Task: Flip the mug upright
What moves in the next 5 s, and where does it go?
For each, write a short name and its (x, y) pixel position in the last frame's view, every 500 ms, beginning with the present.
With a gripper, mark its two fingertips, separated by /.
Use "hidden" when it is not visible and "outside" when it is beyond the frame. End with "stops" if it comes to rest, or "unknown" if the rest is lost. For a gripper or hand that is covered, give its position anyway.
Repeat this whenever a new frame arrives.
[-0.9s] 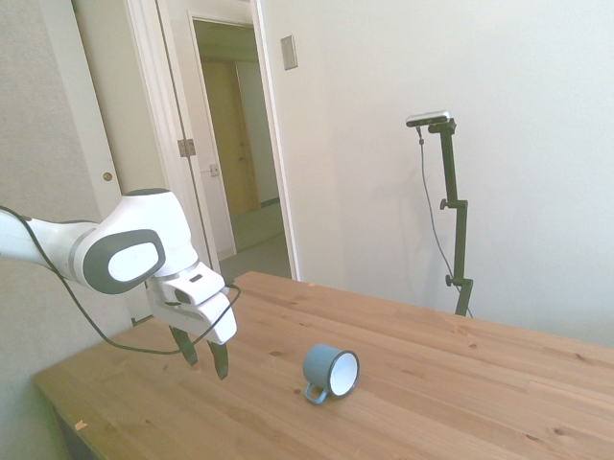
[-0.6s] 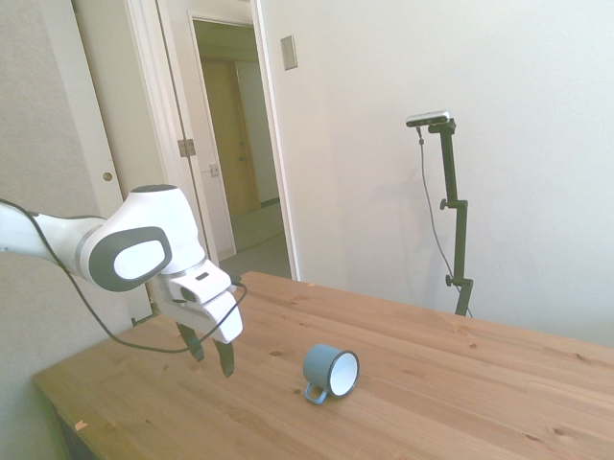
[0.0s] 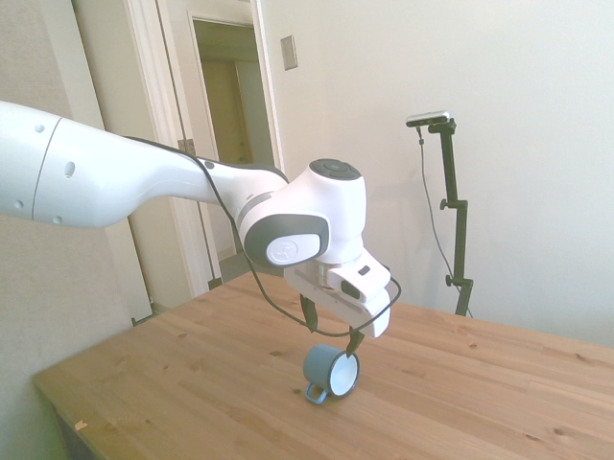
blue enamel mug: (330, 373) (330, 373) (330, 373) (330, 373) (330, 373) (327, 372) (324, 370) (320, 368) (322, 354) (324, 335) (321, 351)
gripper: (335, 347)/(302, 325) (359, 359)/(326, 332) (350, 368)/(322, 337) (329, 364)/(304, 332) (326, 363)/(302, 329) (327, 363)/(305, 328) (328, 361)/(308, 329) (323, 354)/(311, 334) (316, 344)/(314, 341) (313, 312)/(313, 312) (289, 308)/(289, 308)

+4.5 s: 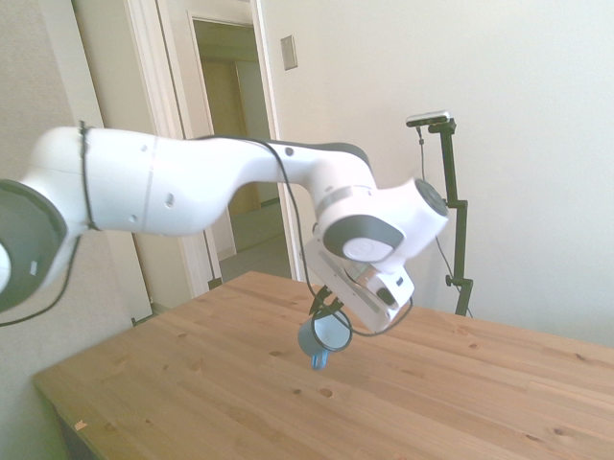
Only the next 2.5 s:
blue enamel mug: (324, 335) (321, 351) (318, 366) (316, 379) (320, 381) (323, 383)
gripper: (313, 312)/(313, 312) (289, 308)/(289, 308) (294, 346)/(294, 346) (299, 358)/(299, 358) (301, 359)/(301, 359) (302, 336)/(288, 334)

